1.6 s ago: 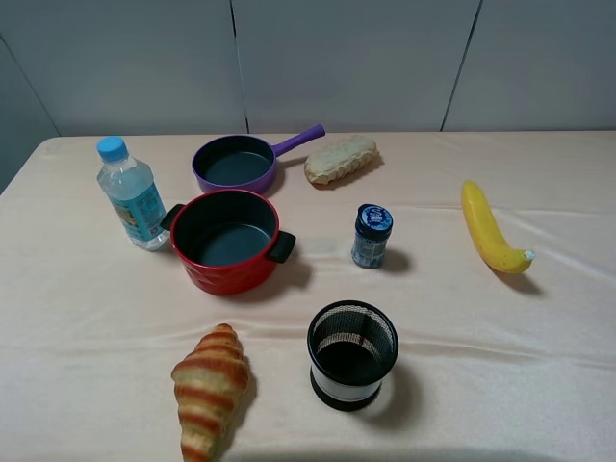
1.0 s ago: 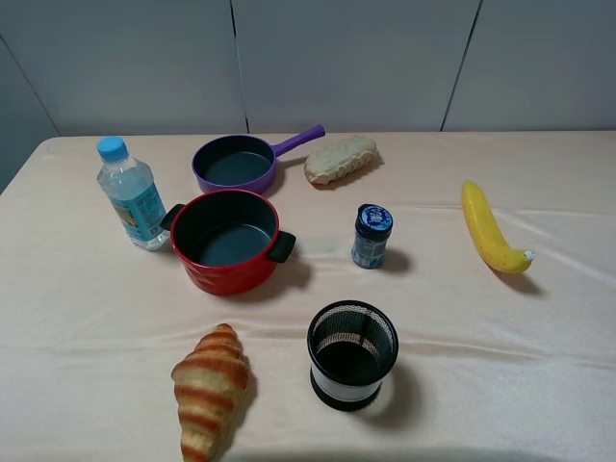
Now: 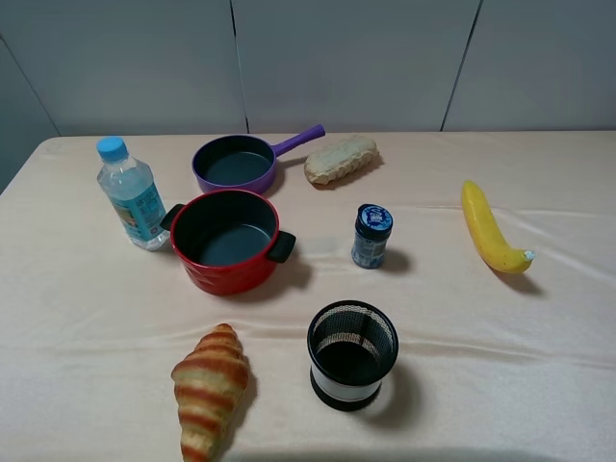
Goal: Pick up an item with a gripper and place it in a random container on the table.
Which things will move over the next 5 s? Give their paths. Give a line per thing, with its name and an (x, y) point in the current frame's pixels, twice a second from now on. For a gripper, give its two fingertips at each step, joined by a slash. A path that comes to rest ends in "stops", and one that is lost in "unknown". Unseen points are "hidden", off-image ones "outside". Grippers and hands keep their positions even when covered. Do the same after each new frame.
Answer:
black robot gripper: outside outside outside (67, 295)/(74, 294) (131, 328)/(138, 326) (179, 366)/(189, 366) (195, 378)/(223, 387) (171, 367)/(242, 393) (173, 370)/(246, 395) (177, 373)/(249, 396) (182, 375)/(249, 396)

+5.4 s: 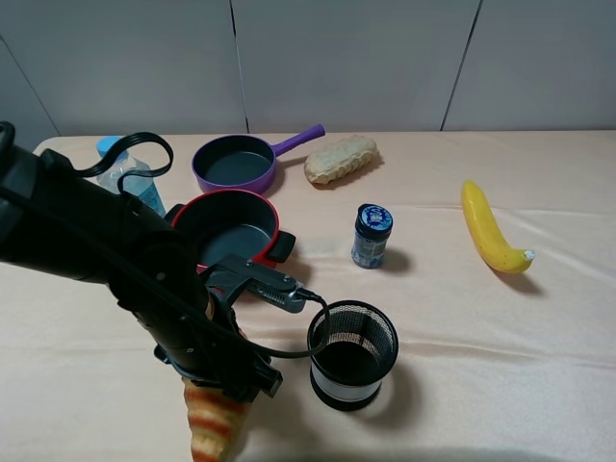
striped croissant: (218, 392) (215, 389) (211, 386) (197, 385) (190, 370) (193, 334) (201, 268) (207, 215) (219, 192) (231, 174) (240, 191)
black robot gripper: (188, 375)/(247, 395) (183, 371)/(245, 391) (178, 367)/(242, 388) (162, 365)/(231, 387) (153, 351)/(228, 375) (156, 312)/(232, 339) (165, 248)/(238, 274) (173, 194)/(241, 220) (188, 173)/(251, 197) (202, 157)/(261, 179) (213, 175)/(266, 196)

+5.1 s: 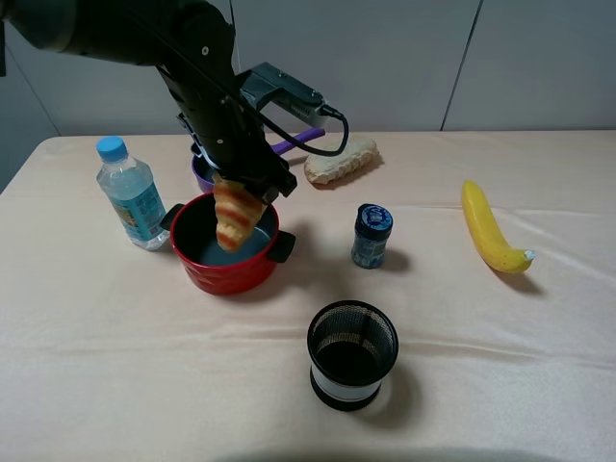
striped croissant: (242, 194) (236, 205) (227, 214) (227, 224) stops
black robot gripper: (216, 179)/(268, 200) (210, 185)/(264, 208) (200, 188)/(259, 214) (195, 182)/(263, 212) (194, 174)/(265, 205) (192, 158)/(266, 188) (158, 140)/(240, 172) (85, 142)/(185, 178) (0, 202)/(81, 230) (0, 265)/(2, 281) outside

